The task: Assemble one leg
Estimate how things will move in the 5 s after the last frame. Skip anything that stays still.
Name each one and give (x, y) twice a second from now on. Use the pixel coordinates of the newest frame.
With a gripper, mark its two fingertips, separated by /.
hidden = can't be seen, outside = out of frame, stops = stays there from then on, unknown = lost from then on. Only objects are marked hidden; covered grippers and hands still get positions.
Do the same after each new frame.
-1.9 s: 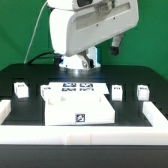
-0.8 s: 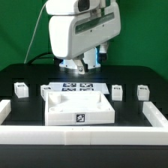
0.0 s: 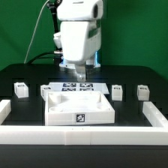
white square tabletop: (78, 108) (78, 108) (78, 108) (78, 108) (78, 108) (78, 108) (78, 108) (80, 108) (93, 109) (108, 113) (116, 116)
gripper: (82, 79)/(89, 72) (85, 86)/(84, 79) (82, 87)/(79, 81) (74, 90)/(73, 82) (73, 97)/(71, 88) (72, 100)/(70, 93) (71, 97)/(71, 96) (71, 97)/(71, 96) (84, 98)/(83, 97) (102, 102)/(102, 101) (107, 106)/(107, 105)

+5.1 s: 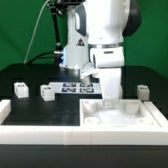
gripper: (107, 106)/(107, 105) (109, 108)/(108, 104) (110, 110)/(107, 102) (109, 108)/(107, 99) (112, 88)/(113, 83) (108, 89)/(115, 83) (111, 87)/(130, 83) (120, 86)/(142, 84) (130, 85)/(153, 83) (129, 86)/(151, 85) (132, 87)/(154, 86)

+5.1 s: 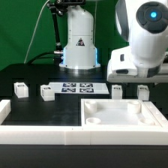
white table leg with tags: (143, 92) (143, 92) (143, 92) (142, 91) (140, 84) (140, 77) (140, 77) (141, 76) (142, 75) (145, 78) (149, 81)
gripper: (130, 86)/(152, 86) (130, 91)/(151, 92) (135, 91)/(150, 92) (138, 91)/(147, 92) (135, 78)/(145, 78) (137, 76)/(147, 76) (134, 75)/(145, 74) (135, 70)/(146, 68) (137, 71)/(147, 70) (137, 72)/(148, 70) (140, 76)/(152, 74)

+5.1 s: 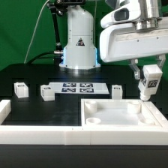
white table leg with tags: (150, 82) (153, 88) (151, 93) (153, 99) (150, 105) (148, 105) stops
gripper: (142, 77)/(153, 75) (146, 86)/(158, 84) (142, 88)/(154, 86) (144, 94)/(157, 93) (141, 100)/(153, 99) (140, 100)/(153, 99) (132, 102)/(160, 99) (135, 90)/(163, 87) (138, 93)/(166, 87) (131, 97)/(160, 89) (131, 102)/(161, 95)

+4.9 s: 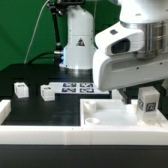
gripper: (130, 103)/(160, 96) (139, 101)/(152, 98) (141, 99)/(156, 99) (144, 98)/(157, 101) (148, 97)/(157, 103) (142, 95)/(166, 106) (134, 99)/(166, 102) (135, 103)/(166, 98) (142, 102)/(156, 99) (141, 101)/(156, 100) (141, 100)/(154, 103)

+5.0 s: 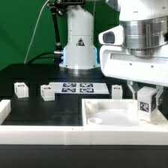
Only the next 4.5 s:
gripper: (141, 100)/(154, 103) (145, 99)/(152, 104) (140, 97)/(158, 107) (134, 100)/(165, 104) (130, 103)/(163, 101) (137, 104)/(156, 102) (140, 103)/(154, 104) (140, 102)/(150, 106) (142, 101)/(148, 107) (138, 99)/(156, 109)

